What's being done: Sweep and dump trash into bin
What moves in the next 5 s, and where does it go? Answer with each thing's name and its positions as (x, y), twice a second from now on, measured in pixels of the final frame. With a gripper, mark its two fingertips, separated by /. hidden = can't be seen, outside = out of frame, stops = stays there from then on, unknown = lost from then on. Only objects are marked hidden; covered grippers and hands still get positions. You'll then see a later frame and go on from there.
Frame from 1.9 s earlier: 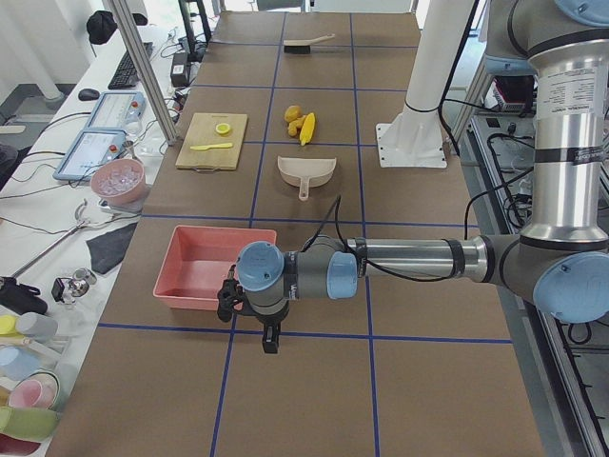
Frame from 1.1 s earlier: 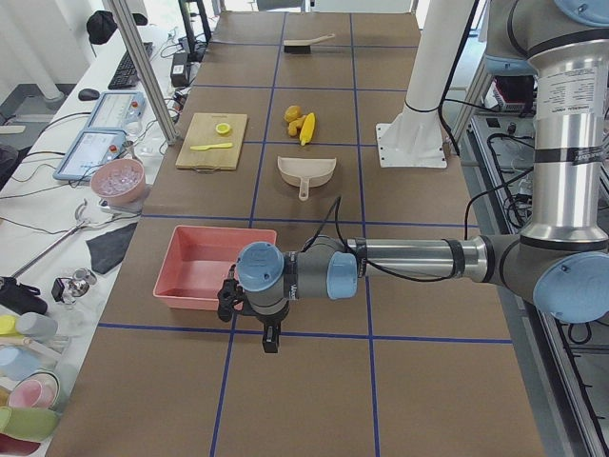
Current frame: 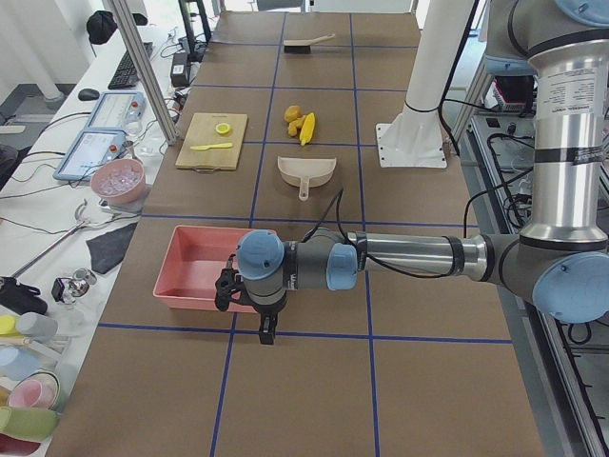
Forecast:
robot's left gripper: (271, 335)/(276, 299) (249, 282)/(258, 250) (235, 208)/(251, 184) (257, 180)/(276, 163) (283, 170)/(306, 161) (281, 181)/(306, 182) (279, 189)/(303, 193) (287, 186)/(311, 188) (290, 187)/(314, 188) (291, 194)/(315, 194) (293, 197)/(315, 197)
robot's right gripper: (313, 8)/(313, 1) (321, 12)/(320, 5) (326, 23)/(326, 15) (332, 28)/(332, 20) (325, 38)/(325, 30) (325, 43)/(325, 34) (326, 45)/(326, 36) (327, 45)/(327, 39) stops

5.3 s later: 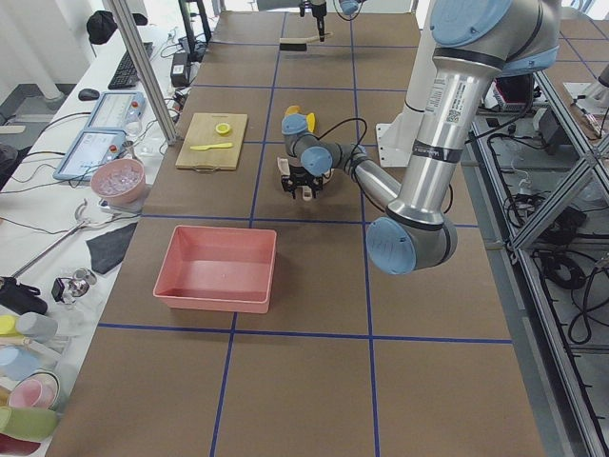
beige dustpan: (306, 172) (305, 172) (302, 171) (294, 168) (289, 164) (292, 160) (295, 160) stops
hand brush with black bristles: (299, 43) (294, 46) (289, 49) (286, 53) (283, 56) (286, 54) (289, 53) (292, 51) (297, 63) (303, 83) (300, 88)
robot's left gripper: (294, 197)/(314, 196) (299, 198)/(312, 198) (299, 200)/(307, 199) (292, 198)/(301, 198) (287, 187)/(295, 187) (286, 184)/(294, 184) (288, 185)/(296, 184) (290, 184)/(297, 183) stops
robot's right gripper: (324, 44)/(323, 41) (322, 44)/(322, 42) (314, 48)/(314, 47) (313, 52)/(312, 51) (310, 54)/(309, 53) (313, 52)/(312, 51) (315, 52)/(314, 51) (321, 46)/(320, 46) (326, 49)/(326, 50) (332, 78)/(332, 78) (327, 87)/(326, 87)

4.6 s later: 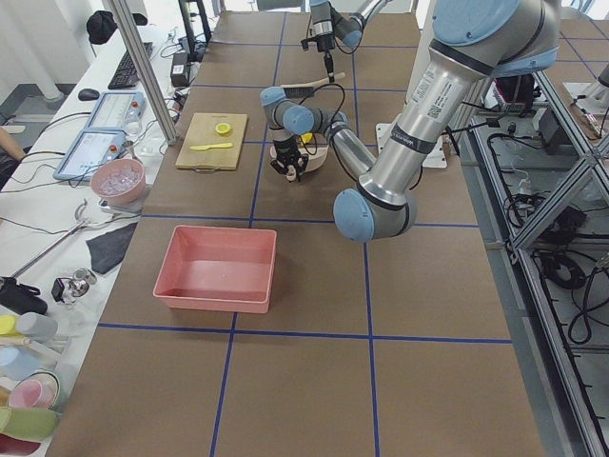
hand brush with black bristles: (304, 89) (298, 87) (299, 92) (306, 100) (311, 105) (314, 110) (317, 115) (316, 119) (315, 123) (307, 118) (311, 111)
robot's right gripper: (332, 85)/(332, 85) (325, 84)/(324, 84) (325, 85)/(325, 85) (334, 93)/(333, 93) (340, 98)/(339, 98) (343, 103)/(342, 103) (342, 108)/(341, 108) (339, 115)/(339, 115) (338, 119)/(338, 119) (335, 116)/(335, 116) (329, 96)/(329, 96)

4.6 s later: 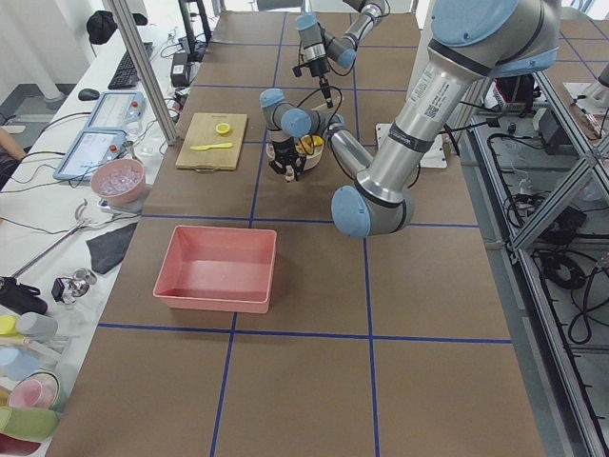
hand brush with black bristles: (304, 116) (313, 109) (322, 101) (332, 100) (343, 102) (355, 102) (361, 103) (353, 108) (345, 112) (334, 110) (321, 101)
yellow toy corn cob: (312, 139) (312, 139) (312, 139) (312, 139) (311, 139) (310, 139) (307, 139) (304, 138) (300, 137) stops
robot's right gripper: (331, 110)/(331, 110) (332, 92)/(332, 92) (344, 87)/(345, 87) (358, 89)/(359, 89) (367, 87)/(369, 86) (379, 84)/(381, 82) (386, 87)/(388, 85) (378, 99)/(380, 98) (368, 104)/(370, 102) (356, 99)/(358, 97) (343, 85)/(345, 84)

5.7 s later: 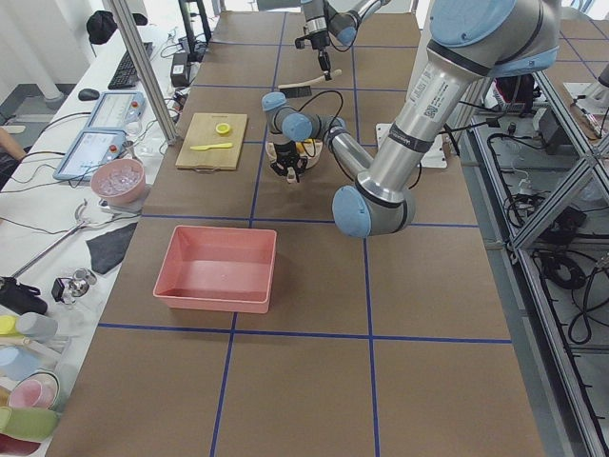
hand brush with black bristles: (302, 88) (303, 86) (310, 95) (317, 106) (322, 114) (313, 114) (308, 115) (305, 119) (304, 121) stops
robot's right gripper: (329, 82)/(330, 82) (331, 82)/(331, 82) (345, 100)/(346, 100) (352, 109)/(353, 109) (352, 113)/(353, 112) (342, 112)/(343, 112) (335, 114)/(336, 114) (332, 117)/(333, 117) (330, 120)/(331, 120) (329, 121)/(331, 121) (326, 126)/(327, 125)

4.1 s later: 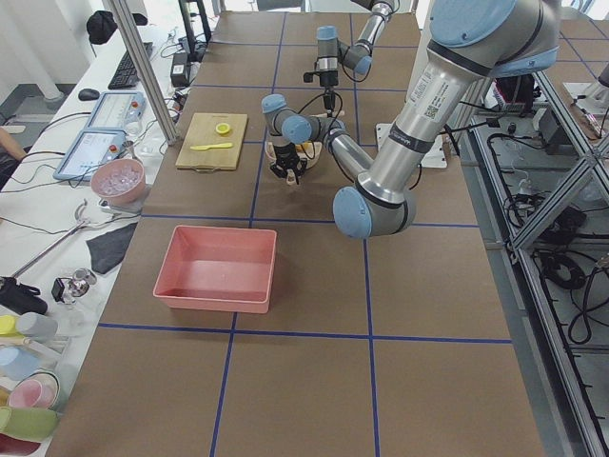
hand brush with black bristles: (304, 121) (301, 121) (299, 121) (299, 120) (304, 116) (307, 118) (307, 125) (304, 128) (301, 129) stops
yellow toy corn cob: (297, 137) (295, 137) (293, 137) (292, 137) (291, 137) (288, 138) (285, 139) (281, 140) (278, 141) stops
robot's right gripper: (330, 120)/(331, 120) (329, 122)/(330, 121) (326, 126)/(327, 126) (323, 114)/(324, 114) (330, 109)/(331, 110) (338, 115)/(338, 116) (336, 120)/(336, 120) (331, 126)/(331, 126) (328, 129)/(328, 129) (326, 133)/(326, 134) (325, 135)/(325, 135)

